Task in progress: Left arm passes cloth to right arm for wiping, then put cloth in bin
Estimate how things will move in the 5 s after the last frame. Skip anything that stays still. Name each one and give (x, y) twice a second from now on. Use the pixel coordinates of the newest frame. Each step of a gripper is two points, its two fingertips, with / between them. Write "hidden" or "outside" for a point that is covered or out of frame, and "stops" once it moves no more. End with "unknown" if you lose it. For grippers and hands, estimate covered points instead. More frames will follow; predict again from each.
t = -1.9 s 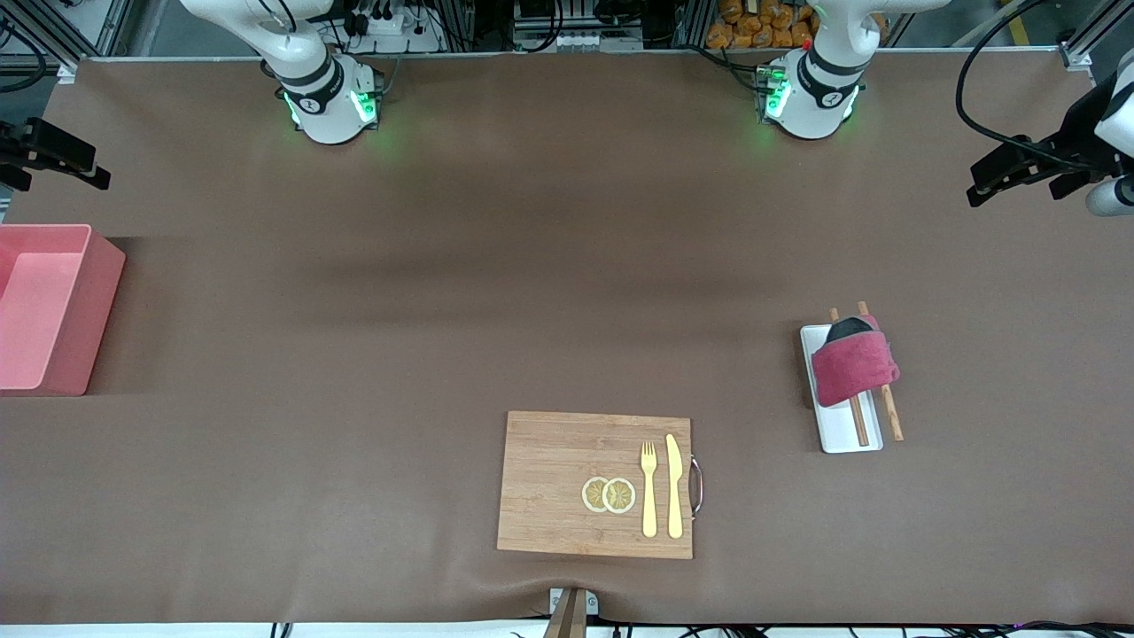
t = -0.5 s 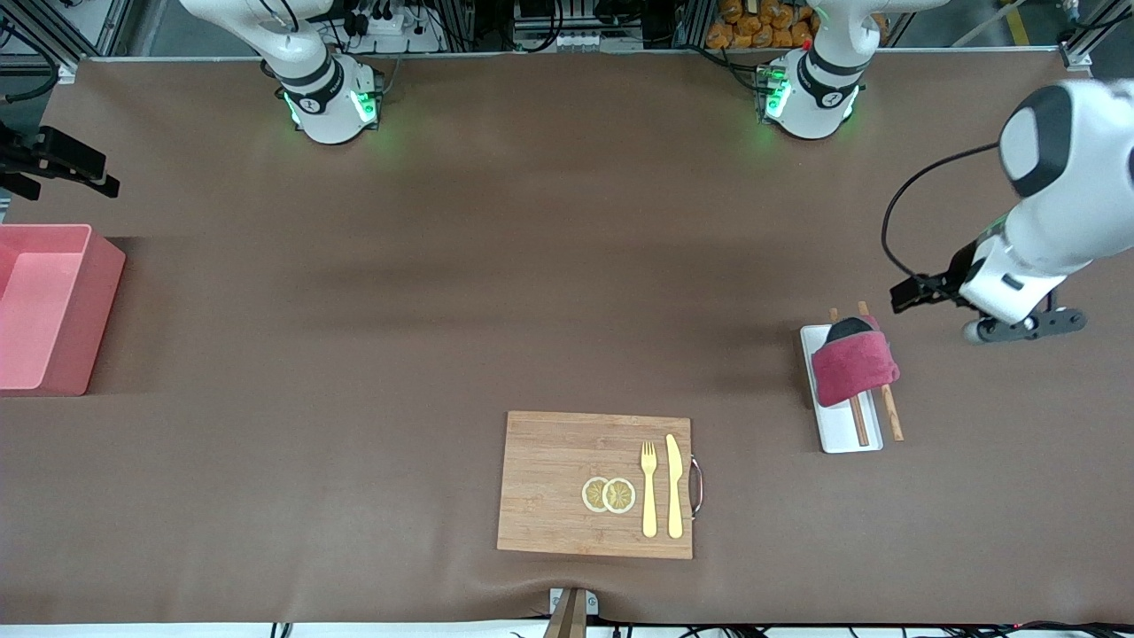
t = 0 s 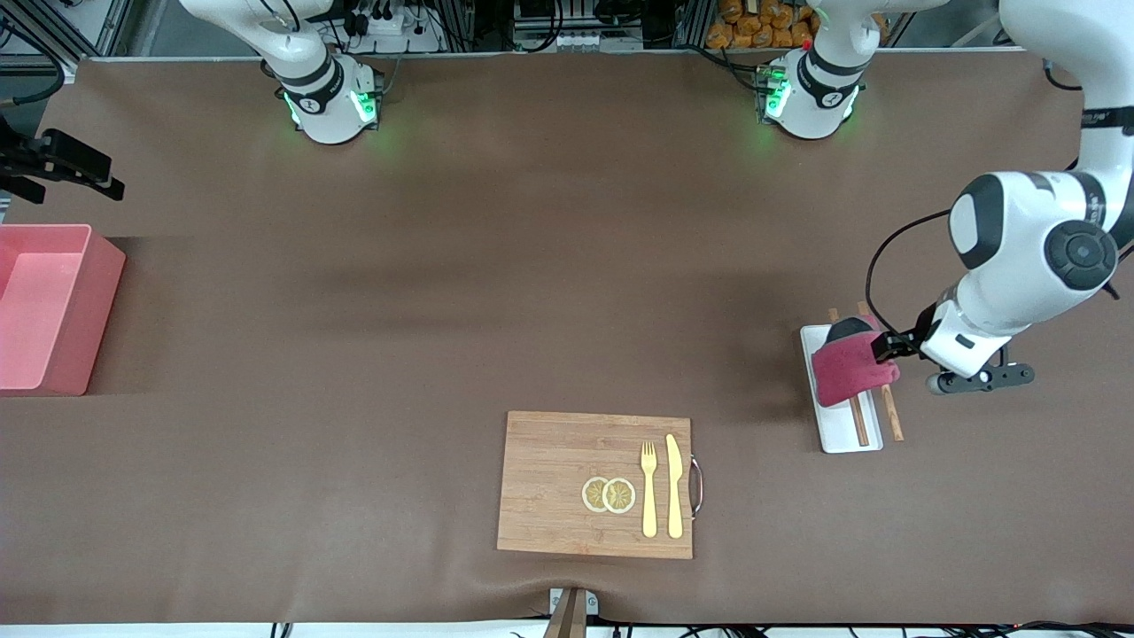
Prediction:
pink and grey cloth: (854, 362) (854, 362) (854, 362) (855, 363) (834, 362) (695, 339) (549, 298) (492, 316) (448, 331) stops
robot's left gripper: (879, 360)/(920, 354) (876, 368)/(903, 364) (879, 369)/(894, 367) (885, 369)/(886, 369) (845, 366)/(847, 366) (709, 335)/(711, 335) (546, 295)/(548, 294) (480, 319)/(481, 317) (467, 332)/(467, 330) (461, 335)/(461, 333) (458, 336)/(458, 334)
robot's right gripper: (47, 197)/(120, 194) (103, 235)/(173, 228) (185, 245)/(251, 244) (205, 284)/(269, 284) (218, 280)/(280, 280) (250, 271)/(306, 281) (307, 277)/(352, 300) (357, 270)/(390, 301) (388, 300)/(409, 336) (417, 316)/(435, 345) (429, 331)/(430, 332)

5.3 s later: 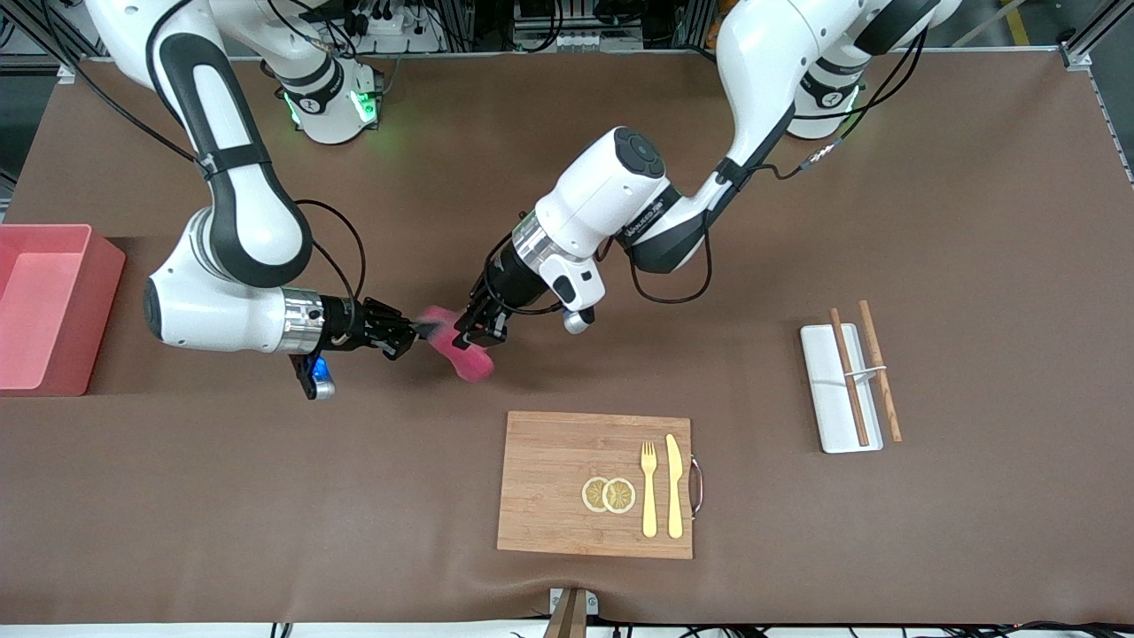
pink and grey cloth: (455, 344) (439, 354) (353, 353) (271, 336) (189, 319) (164, 317) (244, 339) (322, 346) (268, 320) (214, 294) (92, 265)
robot's left gripper: (457, 346)/(458, 331) (471, 356)/(473, 308) (565, 354)/(570, 298) (681, 300)/(714, 251) (855, 252)/(913, 221) (932, 226)/(1004, 209) (974, 218)/(1052, 210) (978, 213)/(1056, 205) stops
robot's right gripper: (430, 331)/(430, 332) (398, 332)/(399, 332) (301, 344)/(302, 345) (155, 318)/(155, 318) (72, 291)/(73, 291) (101, 299)/(102, 299) (228, 342)/(229, 341) (348, 344)/(349, 344) (350, 308)/(350, 308) (206, 275)/(207, 274) (7, 246)/(8, 246)

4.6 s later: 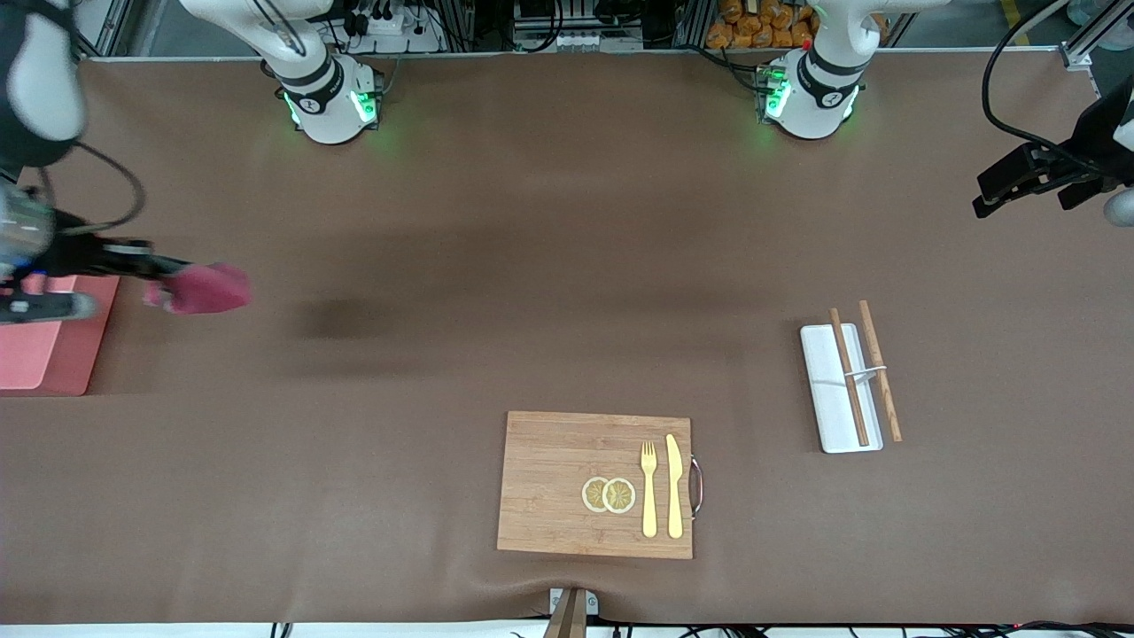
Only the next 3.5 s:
pink and grey cloth: (198, 287) (51, 256) (31, 292) (35, 305) stops
robot's right gripper: (152, 272)/(153, 272) outside outside outside (14, 277)/(87, 265) (59, 221)/(128, 220) (51, 213)/(120, 209) (39, 221)/(110, 215)

